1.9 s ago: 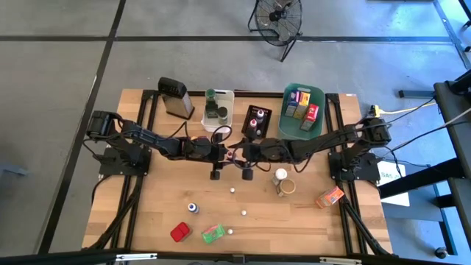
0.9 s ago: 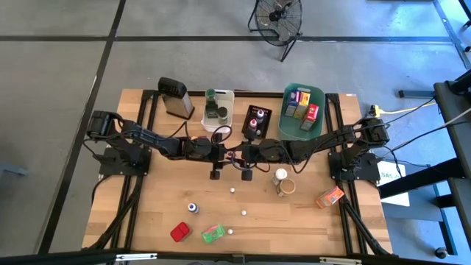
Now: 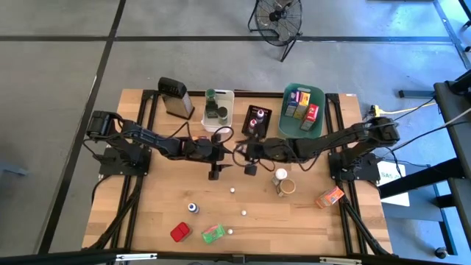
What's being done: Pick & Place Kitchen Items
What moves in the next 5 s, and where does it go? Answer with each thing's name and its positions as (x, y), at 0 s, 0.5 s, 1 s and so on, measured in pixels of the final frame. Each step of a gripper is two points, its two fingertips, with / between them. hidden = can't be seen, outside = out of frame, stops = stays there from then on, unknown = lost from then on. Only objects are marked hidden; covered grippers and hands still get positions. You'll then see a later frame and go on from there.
red-capped dark squeeze bottle: (240, 149) (260, 116) (261, 115) (261, 114) (260, 116) (260, 116) (260, 116) (255, 116) stops
robot's right gripper: (234, 147)/(236, 141) (255, 109)/(259, 104) (253, 105)/(256, 101) (257, 109)/(261, 105) (255, 111)/(259, 108) (259, 111)/(263, 108) (257, 111)/(261, 108) (253, 112)/(257, 109) (251, 112)/(255, 109) stops

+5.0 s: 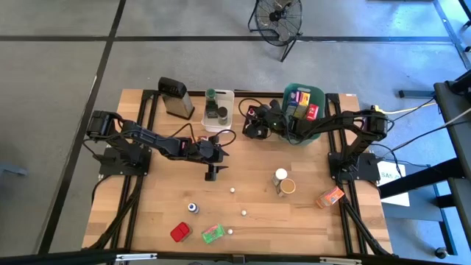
red-capped dark squeeze bottle: (254, 118) (254, 118) (255, 118) (255, 120) (257, 124) (259, 127) stops
robot's right gripper: (247, 113)/(251, 109) (248, 114)/(252, 110) (248, 114)/(252, 110) (247, 116)/(252, 111) (246, 115)/(251, 110) (247, 124)/(251, 117) (261, 137)/(265, 131) (263, 139)/(269, 133) (260, 142)/(268, 135) (259, 142)/(267, 135) (259, 148)/(268, 141)

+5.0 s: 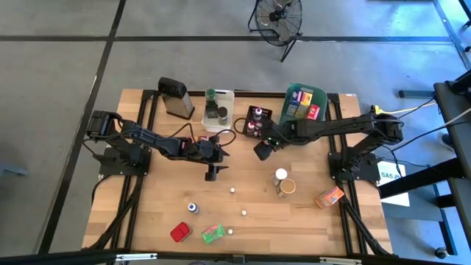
purple carton: (294, 104) (294, 104) (303, 102) stops
yellow carton: (303, 105) (303, 105) (312, 105) stops
robot's right gripper: (259, 148)/(268, 141) (259, 149)/(267, 142) (261, 141)/(270, 136) stops

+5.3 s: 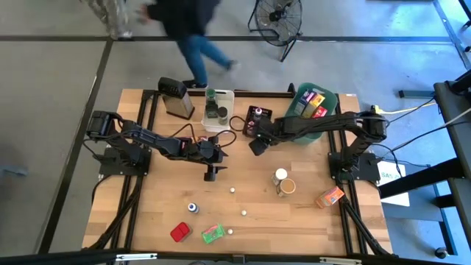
red-capped dark squeeze bottle: (255, 130) (254, 130) (254, 130) (253, 129) (252, 128) (248, 128) (247, 127) (249, 123) (251, 120) stops
robot's right gripper: (260, 142)/(267, 137) (260, 140)/(266, 135) (261, 139)/(266, 136) (262, 139)/(267, 136) (261, 139)/(264, 137) (261, 138)/(263, 137) (258, 136)/(259, 134) (260, 131)/(261, 129) (259, 124)/(259, 123) (257, 125)/(257, 125) (253, 131)/(255, 129)

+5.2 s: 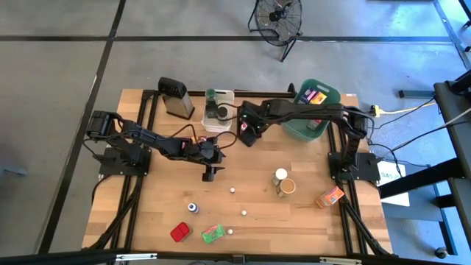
red-capped dark squeeze bottle: (247, 119) (247, 117) (247, 117) (246, 118) (245, 118) (244, 119) (244, 119) (241, 119) stops

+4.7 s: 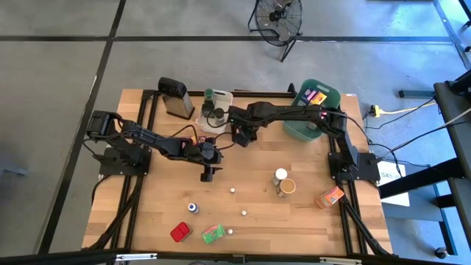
red-capped dark squeeze bottle: (238, 121) (241, 119) (247, 120) (241, 142) (235, 165) (235, 165) (235, 165) (227, 167) (221, 171) (219, 169) (217, 167)
robot's left gripper: (223, 158)/(222, 169) (223, 158)/(222, 168) (225, 149)/(224, 160) (226, 160)/(224, 174) (226, 157)/(224, 172) (226, 158)/(224, 173) (226, 158)/(222, 177) (225, 159)/(220, 179) stops
robot's right gripper: (247, 130)/(249, 126) (254, 122)/(257, 117) (252, 133)/(255, 127) (243, 151)/(247, 145) (236, 168)/(239, 161) (235, 168)/(238, 161) (235, 169)/(237, 162) (227, 170)/(229, 163) (221, 173)/(222, 165) (220, 171)/(221, 164) (217, 171)/(218, 163)

